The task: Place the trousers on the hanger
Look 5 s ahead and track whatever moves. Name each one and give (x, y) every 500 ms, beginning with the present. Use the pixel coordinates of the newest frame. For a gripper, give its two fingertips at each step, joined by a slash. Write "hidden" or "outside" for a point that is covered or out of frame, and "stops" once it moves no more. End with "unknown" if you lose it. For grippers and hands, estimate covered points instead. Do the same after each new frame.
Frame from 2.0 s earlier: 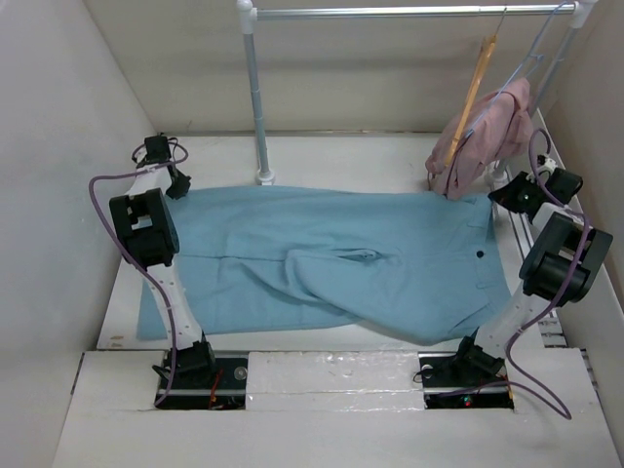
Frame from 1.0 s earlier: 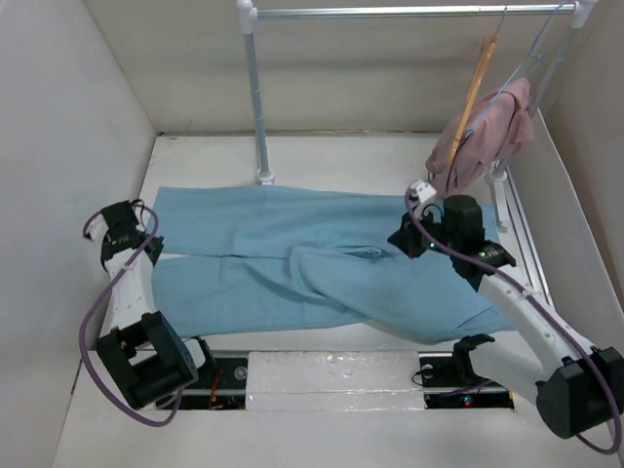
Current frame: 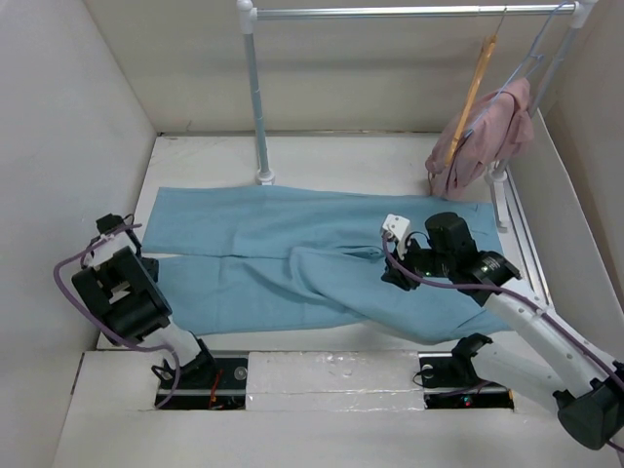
blue trousers: (330, 262) (331, 259) (326, 259) (325, 259) (325, 259) (325, 259) (334, 256) (336, 258) (334, 254) (333, 248) (331, 242)
robot's left gripper: (150, 294)/(154, 282) (141, 248)/(142, 245) (133, 272)/(143, 252) (137, 303)/(141, 288) (131, 319)/(135, 303) (134, 301)/(135, 299) (125, 246)/(126, 244) (179, 236)/(179, 234) (186, 216)/(187, 214) (184, 213)/(185, 211) (170, 218)/(171, 216)
robot's right gripper: (380, 277)/(383, 270) (393, 260)/(397, 254) (392, 257)/(397, 251) (392, 257)/(397, 251) (395, 263)/(400, 257) (401, 274)/(407, 267) (419, 301)/(431, 296) (439, 307)/(444, 308) (442, 284)/(466, 296) (444, 268)/(444, 268) (430, 227)/(457, 229)

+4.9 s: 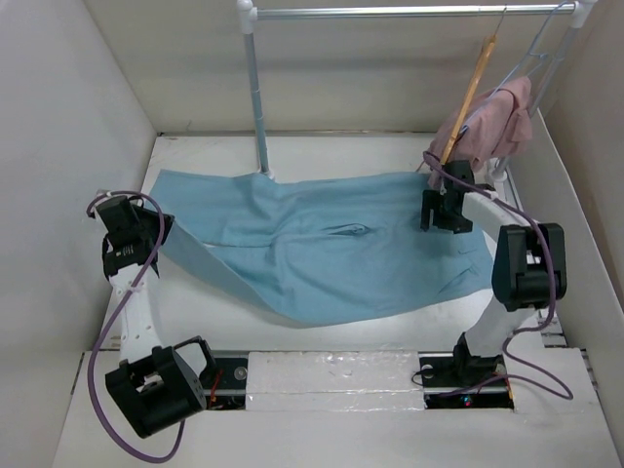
blue trousers: (331, 242) (331, 242) (331, 242) (331, 237) (332, 240) (322, 243) (324, 237) (331, 228) stops
wooden hanger: (471, 94) (470, 89) (469, 85) (465, 82) (463, 83) (468, 94) (473, 94) (465, 93) stops
robot's left gripper: (170, 218)/(171, 216) (175, 215)/(176, 213) (177, 217)/(178, 214) (170, 218)/(171, 215) (126, 199)/(128, 196) (129, 221)/(130, 218) (143, 185)/(145, 183) (167, 167)/(169, 165) (156, 196)/(174, 179) (161, 246)/(175, 225) (170, 239)/(177, 230)
robot's right gripper: (427, 229)/(454, 231) (483, 269)/(504, 283) (470, 281)/(489, 294) (497, 269)/(497, 269) (523, 271)/(523, 271) (504, 247)/(504, 247) (490, 226)/(490, 226) (483, 211)/(483, 211) (476, 201)/(499, 203) (450, 252)/(478, 257) (457, 260)/(474, 271)

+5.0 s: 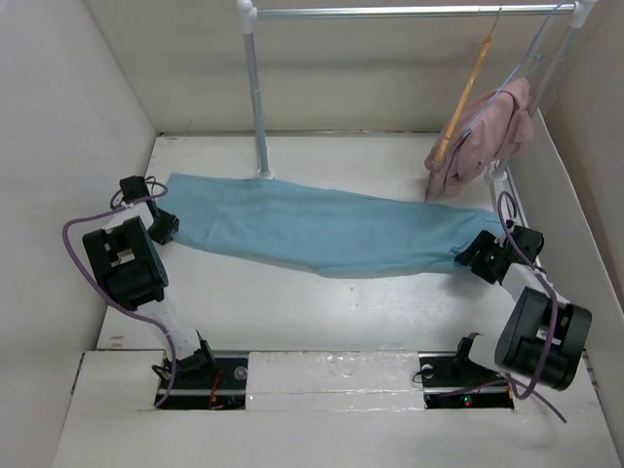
blue trousers: (330, 227) (332, 227) (327, 256) (323, 270) (327, 269) (339, 267) (357, 262) (347, 269) (315, 273) (283, 281) (278, 286)
robot's left gripper: (171, 238)/(176, 230) (172, 234)/(173, 232) (152, 290)/(154, 288) (170, 261)/(182, 243) (231, 249)/(244, 239) (328, 297)/(341, 297) (389, 307)/(392, 308) (392, 288)/(395, 288) (211, 182)/(213, 180) (162, 146)/(165, 143) (190, 215)/(204, 207)
robot's right gripper: (459, 259)/(472, 268) (473, 265)/(475, 267) (468, 292)/(478, 299) (480, 279)/(508, 296) (487, 280)/(490, 282) (515, 211)/(519, 212) (515, 184)/(519, 184) (461, 201)/(465, 199) (332, 206)/(335, 204) (200, 284)/(217, 263) (298, 229)/(299, 229)

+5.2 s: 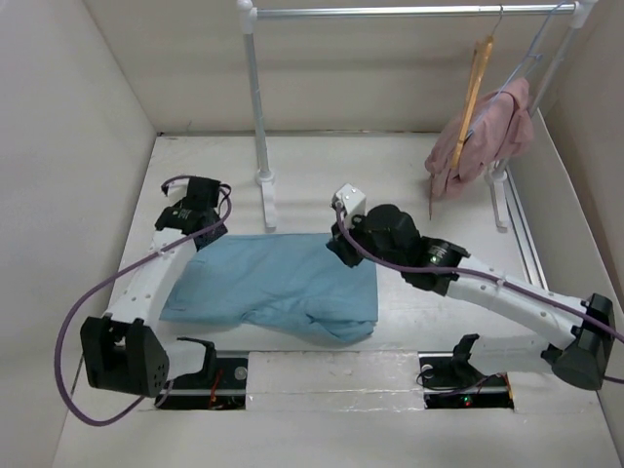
blue trousers: (278, 286) (278, 286) (278, 284) (280, 280) (282, 280) (282, 281) (283, 278) (286, 267) stops
wooden hanger: (474, 94) (471, 91) (469, 93) (465, 89) (465, 84) (466, 84) (464, 84) (464, 85) (463, 84) (462, 83) (466, 78)
robot's left gripper: (193, 243)/(210, 232) (184, 254)/(200, 239) (202, 250)/(204, 249) (198, 228)/(200, 226) (196, 232)/(207, 223) (187, 217)/(204, 204) (225, 274)/(237, 262) (215, 257)/(228, 245) (213, 199)/(216, 198) (265, 181)/(268, 180) (259, 200)/(266, 199)
robot's right gripper: (326, 244)/(328, 242) (357, 283)/(372, 266) (369, 313)/(378, 301) (366, 319)/(366, 319) (373, 320)/(373, 320) (366, 305)/(382, 283) (372, 285)/(372, 285) (380, 266)/(398, 258) (424, 114)/(425, 114) (437, 91)/(463, 89) (434, 109)/(458, 109)

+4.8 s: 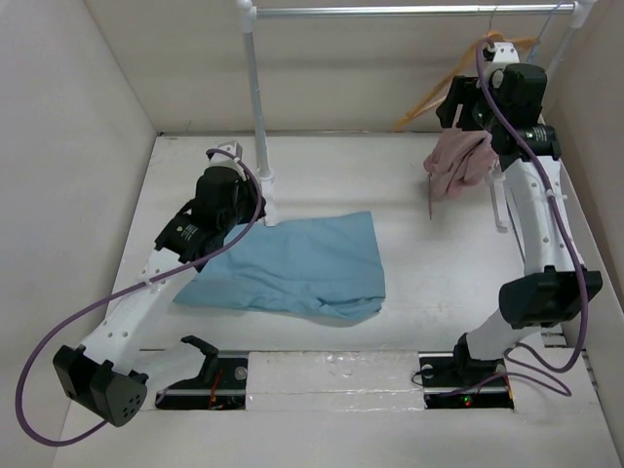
blue trousers: (286, 267) (286, 267) (286, 267) (286, 267) (286, 267) (286, 267) (286, 267) (286, 267) (288, 267) (303, 265) (318, 264)
wooden hanger: (468, 76) (462, 82) (457, 88) (447, 119) (429, 172) (425, 197) (396, 239) (384, 272) (384, 265) (370, 267) (356, 269)
robot's left gripper: (260, 199)/(264, 199) (261, 206)/(267, 205) (270, 177)/(278, 176) (367, 128)/(392, 129) (397, 161)/(422, 161) (400, 180)/(418, 179) (395, 211)/(400, 211) (376, 253)/(379, 252) (373, 253)/(377, 252) (370, 254)/(374, 253) (350, 257)/(354, 256)
robot's right gripper: (439, 109)/(464, 108) (427, 107)/(446, 107) (434, 101)/(438, 101) (439, 127)/(443, 126) (412, 200)/(417, 198) (409, 220)/(414, 218) (399, 248)/(421, 236) (396, 267)/(397, 266) (379, 268)/(387, 263) (372, 264)/(372, 264) (402, 241)/(402, 241)

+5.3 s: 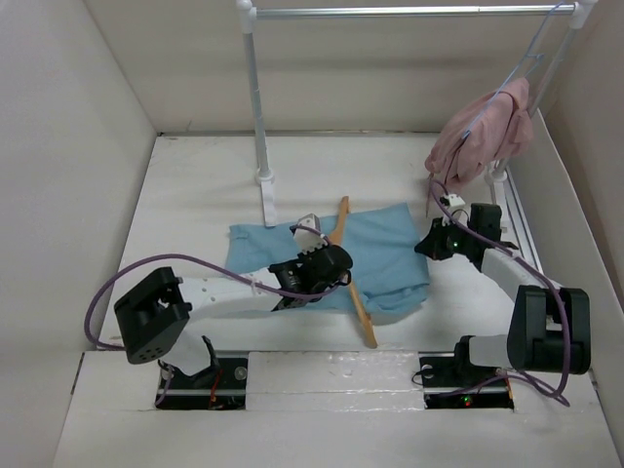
blue trousers: (327, 263) (332, 264) (338, 260) (344, 245) (349, 236) (351, 227) (357, 197) (385, 149) (438, 134) (446, 136) (445, 137)
wooden hanger: (349, 270) (337, 269) (336, 255) (349, 225) (354, 215) (353, 204) (355, 168) (388, 109) (457, 75) (471, 78) (471, 83)
robot's left gripper: (337, 259)/(341, 258) (315, 258)/(319, 257) (327, 239)/(331, 239) (343, 182)/(348, 181) (353, 183)/(358, 183) (352, 177)/(357, 177) (300, 125)/(347, 116) (254, 176)/(292, 168) (272, 240)/(308, 236) (275, 240)/(311, 236) (284, 242)/(322, 238)
robot's right gripper: (416, 247)/(416, 247) (424, 250)/(424, 250) (418, 253)/(430, 250) (392, 234)/(409, 211) (336, 242)/(352, 223) (340, 233)/(345, 231) (338, 196)/(343, 196) (361, 130)/(365, 131) (436, 83)/(439, 86) (447, 84)/(449, 88) (449, 96)/(452, 100)

